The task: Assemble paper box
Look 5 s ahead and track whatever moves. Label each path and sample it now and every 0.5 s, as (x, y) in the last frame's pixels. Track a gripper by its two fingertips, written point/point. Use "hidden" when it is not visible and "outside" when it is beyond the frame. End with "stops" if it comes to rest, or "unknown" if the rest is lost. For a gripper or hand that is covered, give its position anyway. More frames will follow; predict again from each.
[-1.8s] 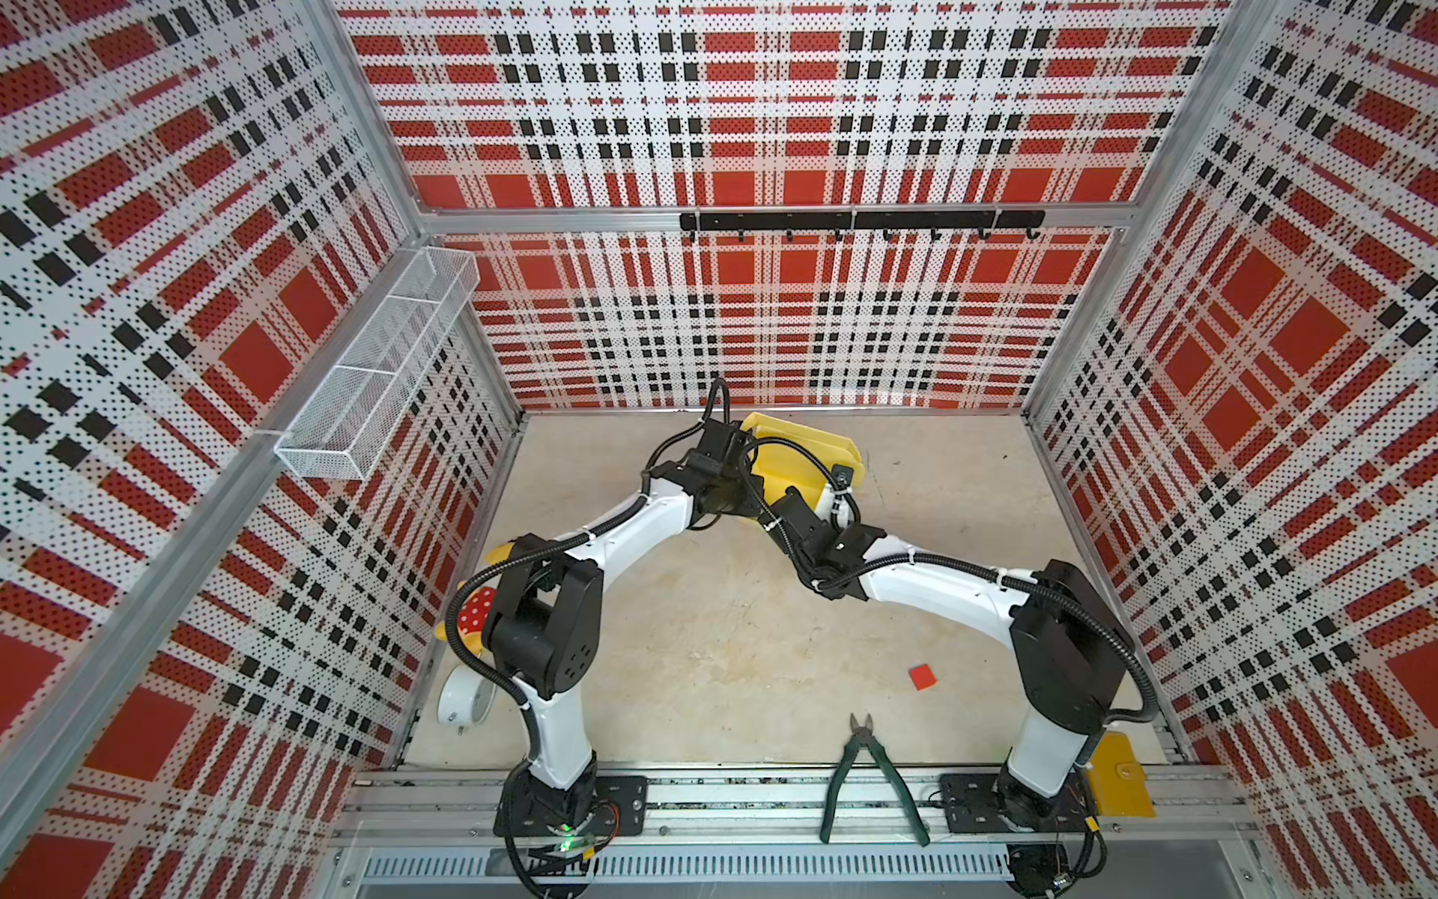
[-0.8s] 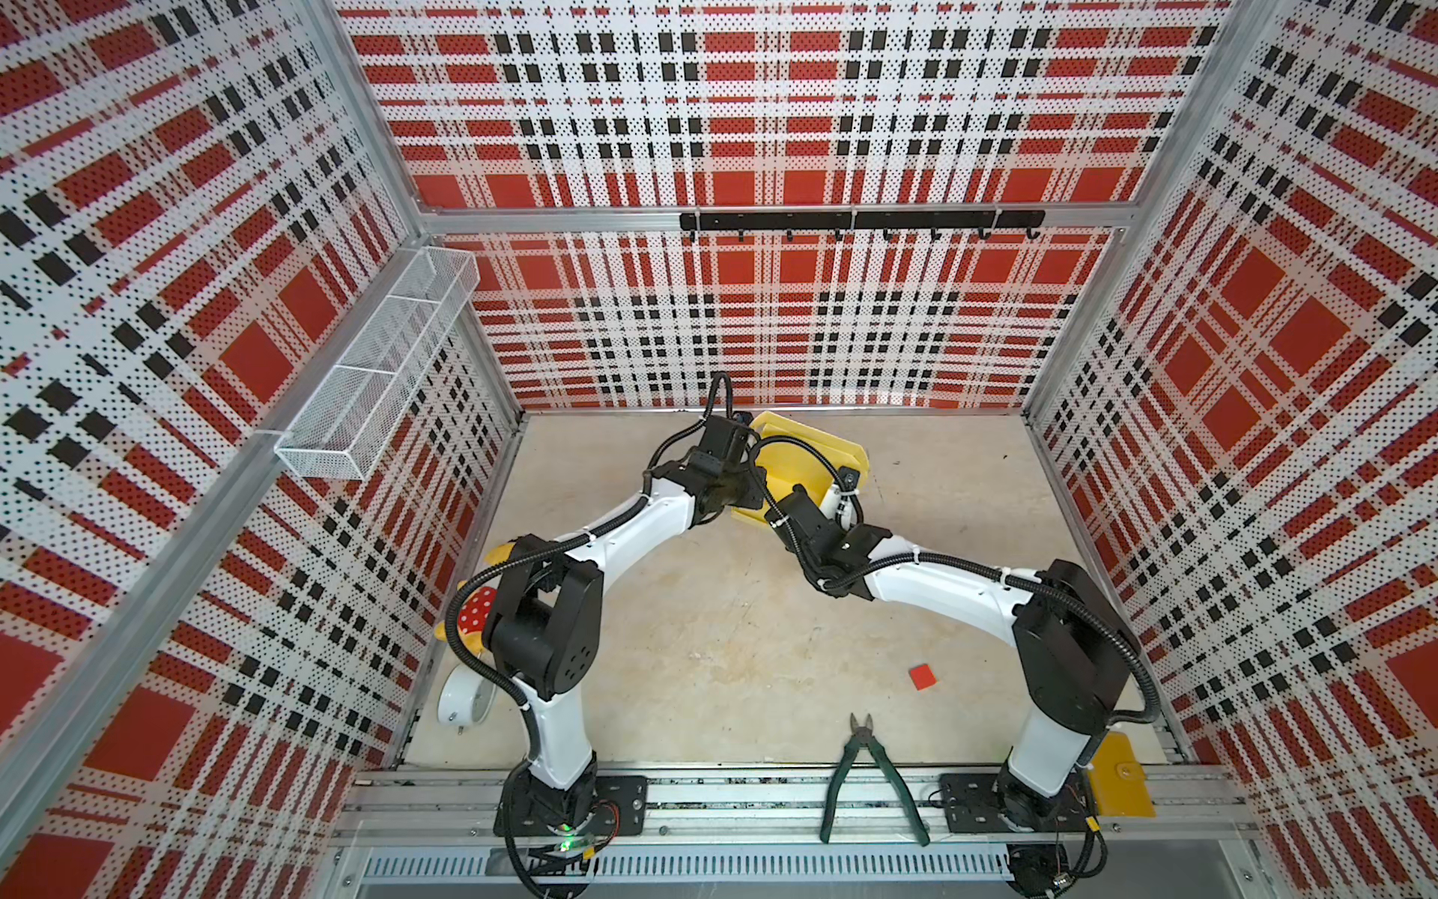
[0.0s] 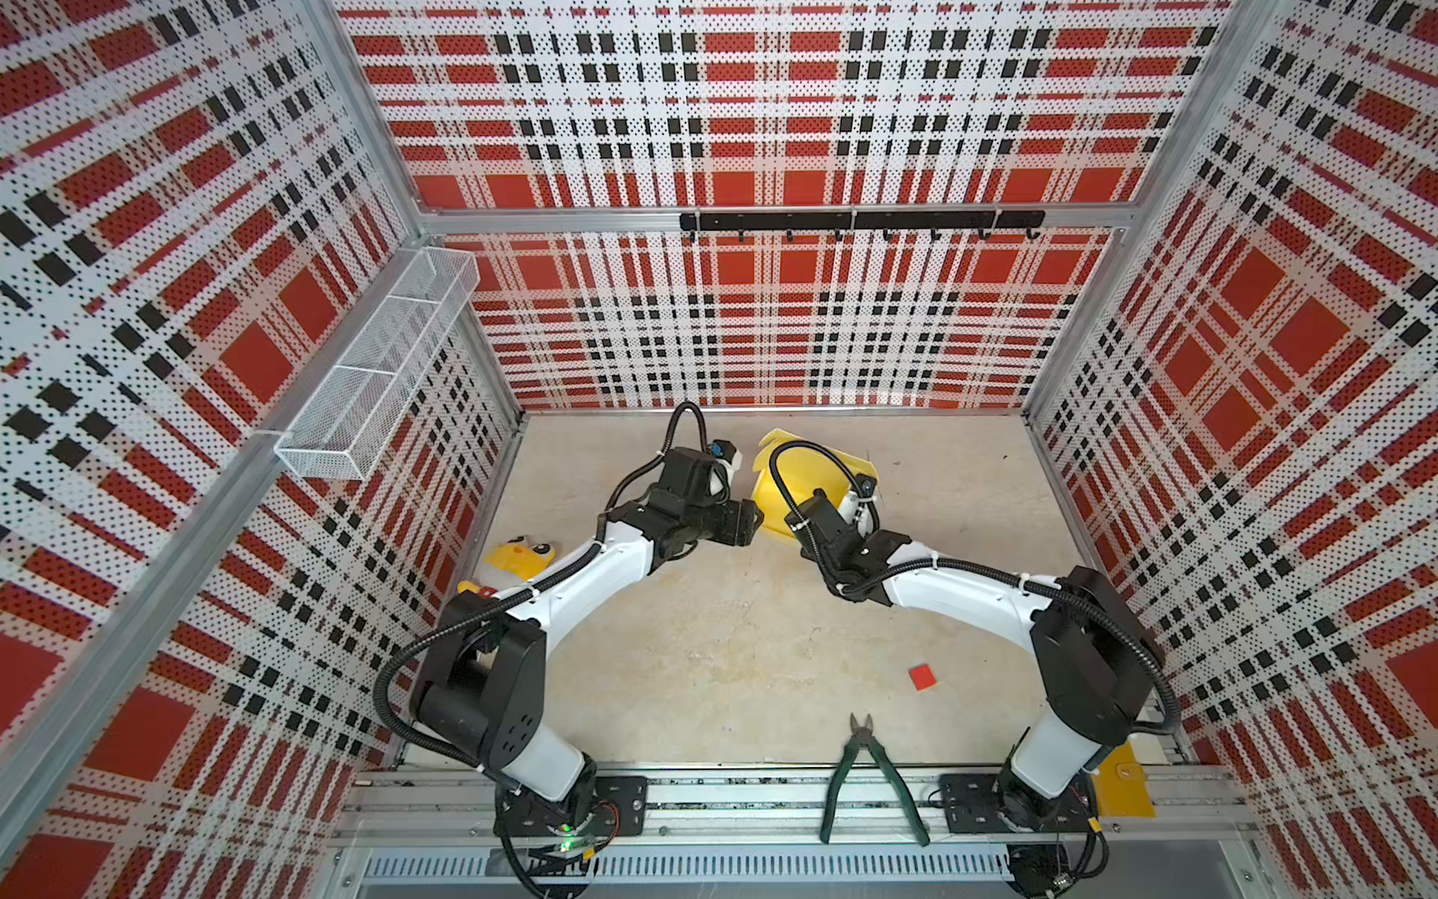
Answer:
yellow paper box: (809, 485) (802, 508) (807, 524) stops
robot's left gripper: (727, 510)/(760, 517) (667, 476)/(703, 479) (608, 467)/(650, 466) (605, 467)/(648, 466) (602, 466)/(646, 466) (600, 465)/(645, 464) stops
robot's right gripper: (834, 530)/(836, 530) (835, 546)/(837, 546) (844, 552)/(846, 552) (841, 551)/(853, 551) (845, 546)/(870, 548) (867, 586)/(918, 590) (889, 641)/(934, 648) (904, 665)/(928, 670) (906, 669)/(923, 672) (902, 662)/(919, 665) (866, 596)/(882, 598)

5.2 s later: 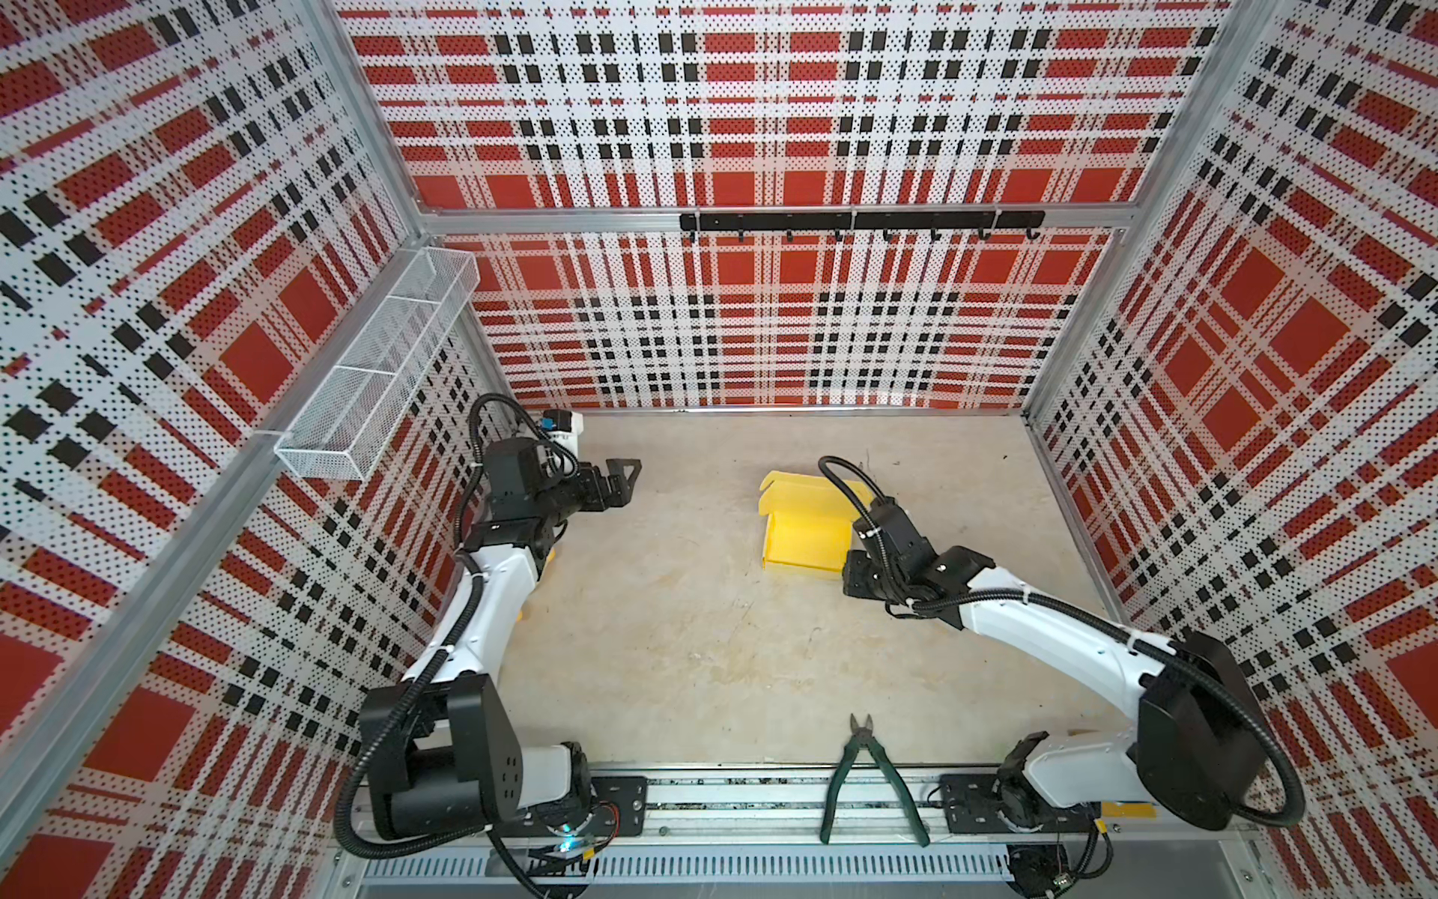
robot's left gripper: (590, 465)/(636, 464) (590, 465)/(636, 463) (590, 464)/(636, 463) (590, 464)/(636, 462) (590, 464)/(636, 462) (590, 464)/(636, 462) (590, 464)/(636, 462) (605, 463)/(649, 465) (707, 446)/(739, 470) (742, 466)/(770, 492) (755, 471)/(778, 489)
robot's right gripper: (846, 570)/(862, 572) (804, 531)/(819, 533) (799, 536)/(814, 538) (796, 535)/(815, 536) (801, 528)/(820, 530) (864, 536)/(878, 540) (863, 547)/(864, 548) (836, 555)/(836, 556) (863, 536)/(865, 537) (879, 508)/(892, 511) (865, 512)/(878, 515)

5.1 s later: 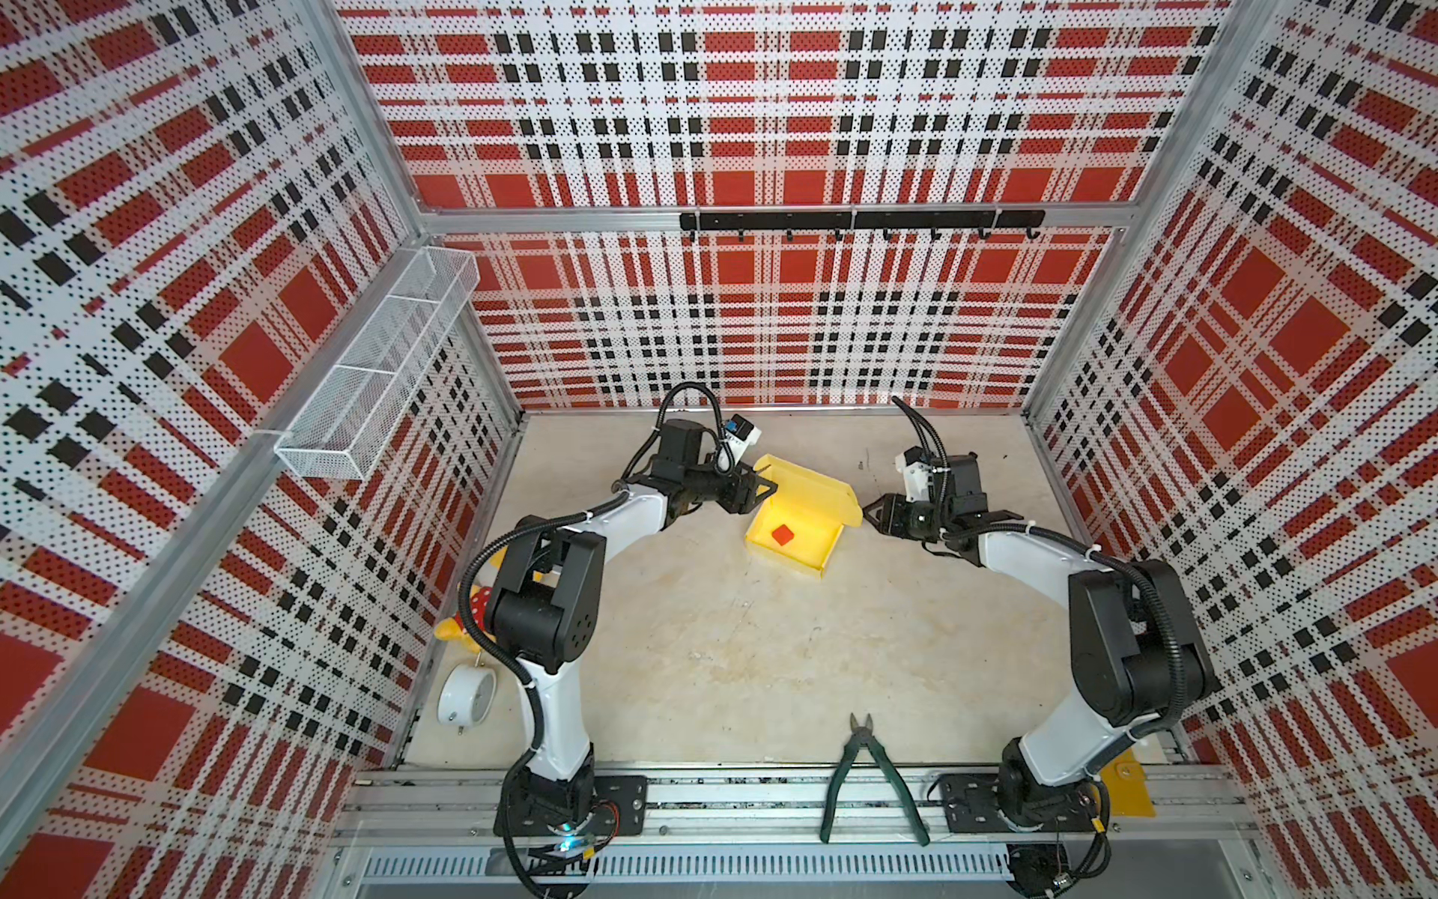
yellow paper box: (802, 515) (802, 515) (802, 517) (802, 519) (806, 526) (802, 530) (787, 533) (775, 538) stops
robot's left gripper: (755, 472)/(775, 487) (754, 472)/(775, 485) (763, 477)/(774, 484) (769, 481)/(774, 484) (777, 485)/(779, 486) (780, 488)/(781, 489) (782, 489)/(783, 490) (783, 489)/(785, 490) (780, 496)/(781, 497) (767, 501)/(769, 502) (760, 509)/(761, 510)
robot's right gripper: (864, 511)/(877, 514) (861, 510)/(874, 513) (860, 519)/(873, 522) (861, 530)/(874, 533) (859, 530)/(872, 532) (851, 552)/(864, 553) (831, 561)/(845, 559) (802, 566)/(818, 556) stops

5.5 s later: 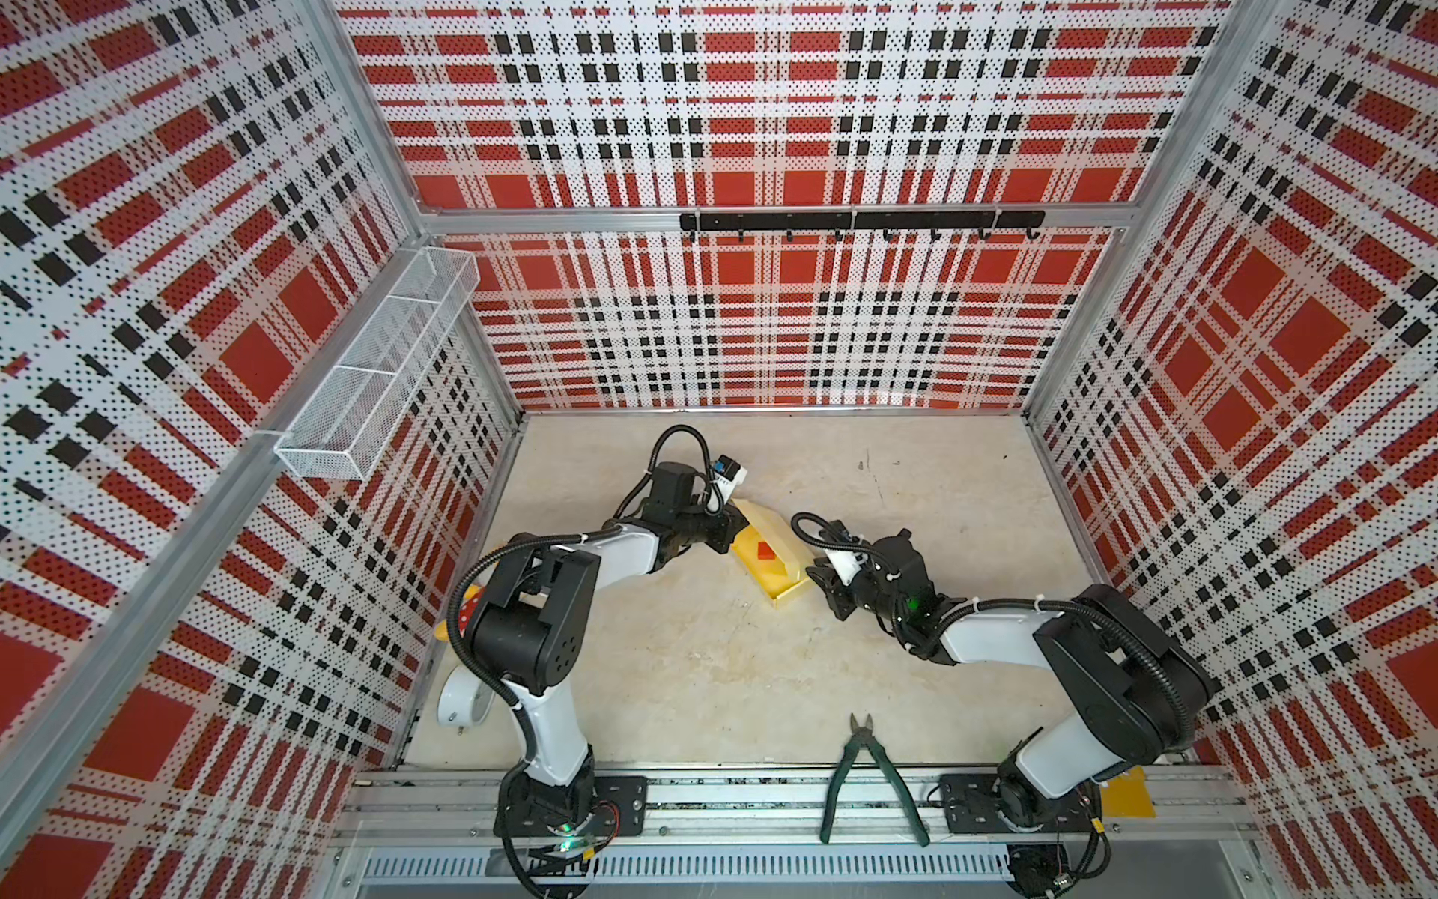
robot's left gripper: (750, 519)/(752, 520) (750, 531)/(752, 532) (752, 533)/(754, 534) (755, 535)/(757, 536) (755, 535)/(756, 536) (748, 539)/(757, 546) (726, 537)/(744, 547) (725, 510)/(744, 524) (759, 523)/(775, 536) (776, 540)/(779, 543) (776, 554)/(777, 555)
robot's right gripper: (808, 569)/(815, 563) (814, 583)/(823, 575) (833, 571)/(844, 562) (791, 521)/(803, 514) (761, 562)/(775, 551) (767, 567)/(780, 558) (770, 566)/(783, 557) (771, 576)/(783, 567) (777, 590)/(790, 581) (789, 583)/(800, 577) (805, 571)/(811, 568)

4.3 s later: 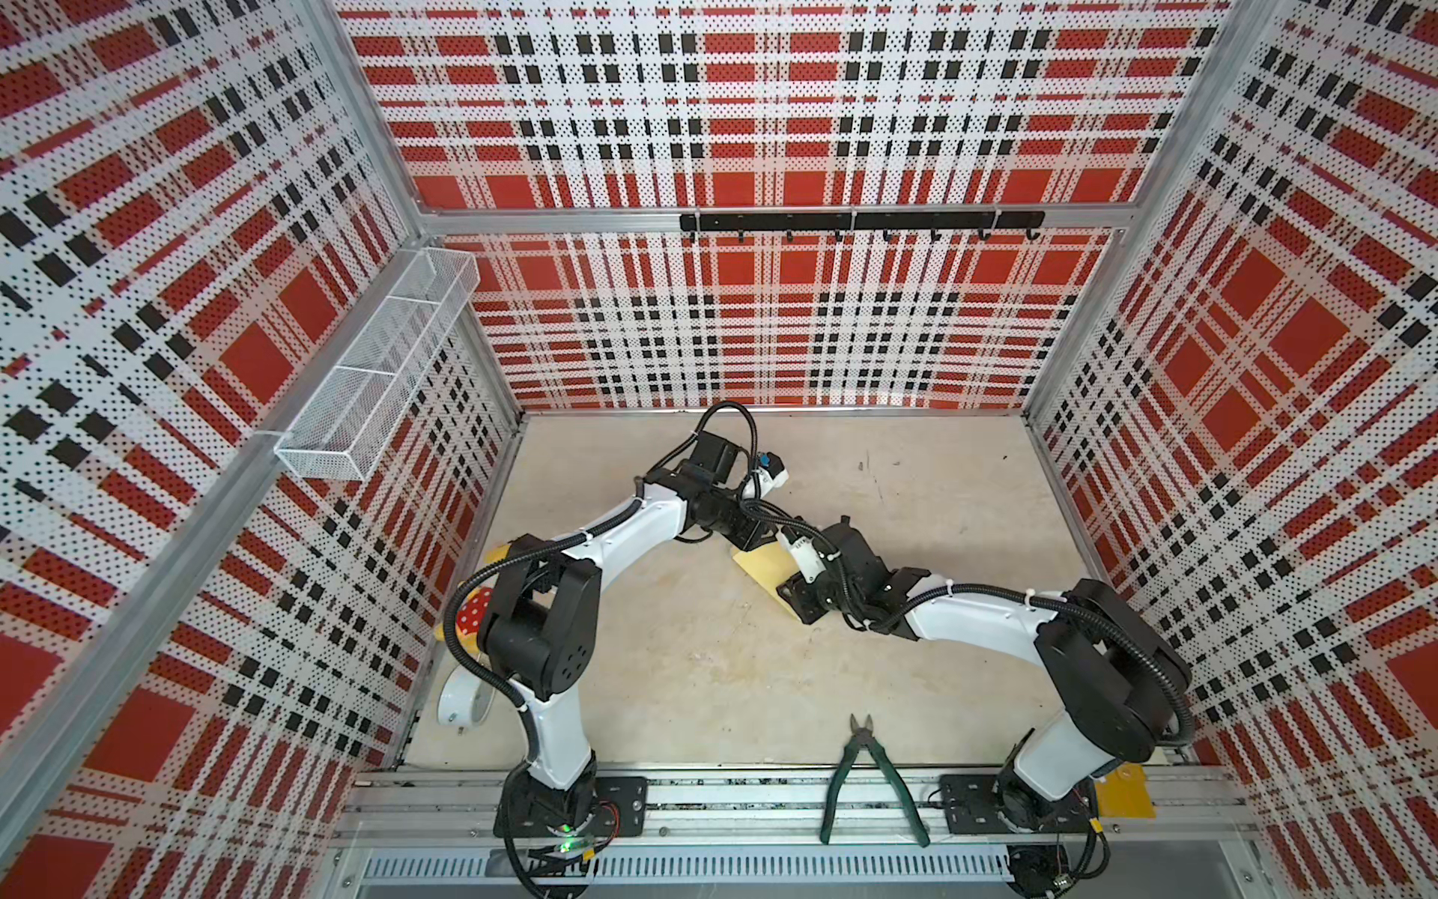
robot's left gripper: (770, 529)/(779, 537) (776, 551)/(777, 551) (777, 559)/(778, 560) (777, 558)/(777, 558) (779, 540)/(779, 540) (776, 559)/(776, 559) (773, 549)/(776, 552) (762, 546)/(768, 549) (766, 556)/(773, 561) stops
robot's right gripper: (779, 589)/(792, 581) (803, 574)/(809, 571) (800, 574)/(805, 571) (802, 577)/(807, 575) (821, 575)/(826, 573) (816, 579)/(821, 578) (812, 578)/(814, 577) (817, 581)/(818, 581) (829, 580)/(830, 579) (826, 580)/(828, 579) (835, 576)/(839, 575)

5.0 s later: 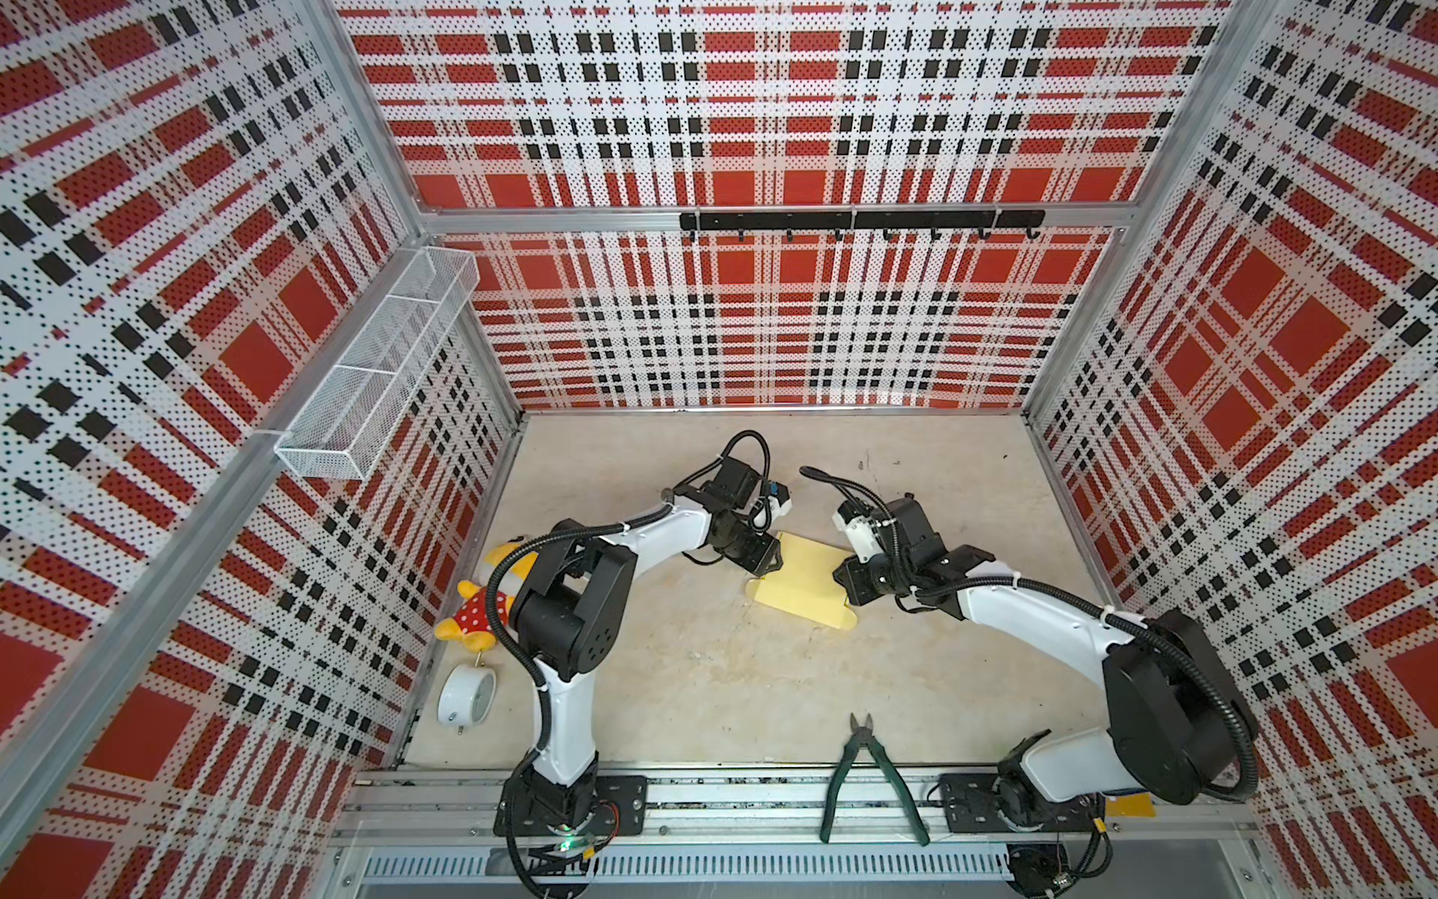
robot's left gripper: (764, 558)/(779, 566) (765, 557)/(774, 562) (759, 552)/(764, 555) (755, 549)/(759, 551) (751, 554)/(755, 556) (750, 560)/(754, 562) (747, 540)/(756, 543) (771, 523)/(789, 532) (768, 550)/(786, 558) (768, 563)/(782, 569) (763, 558)/(773, 563)
robot's right gripper: (835, 576)/(839, 575) (848, 579)/(865, 572) (853, 564)/(884, 534) (834, 610)/(851, 565) (830, 624)/(837, 576) (844, 580)/(855, 530) (852, 575)/(869, 530) (830, 561)/(841, 537) (830, 568)/(839, 547) (831, 575)/(841, 553) (843, 573)/(853, 553)

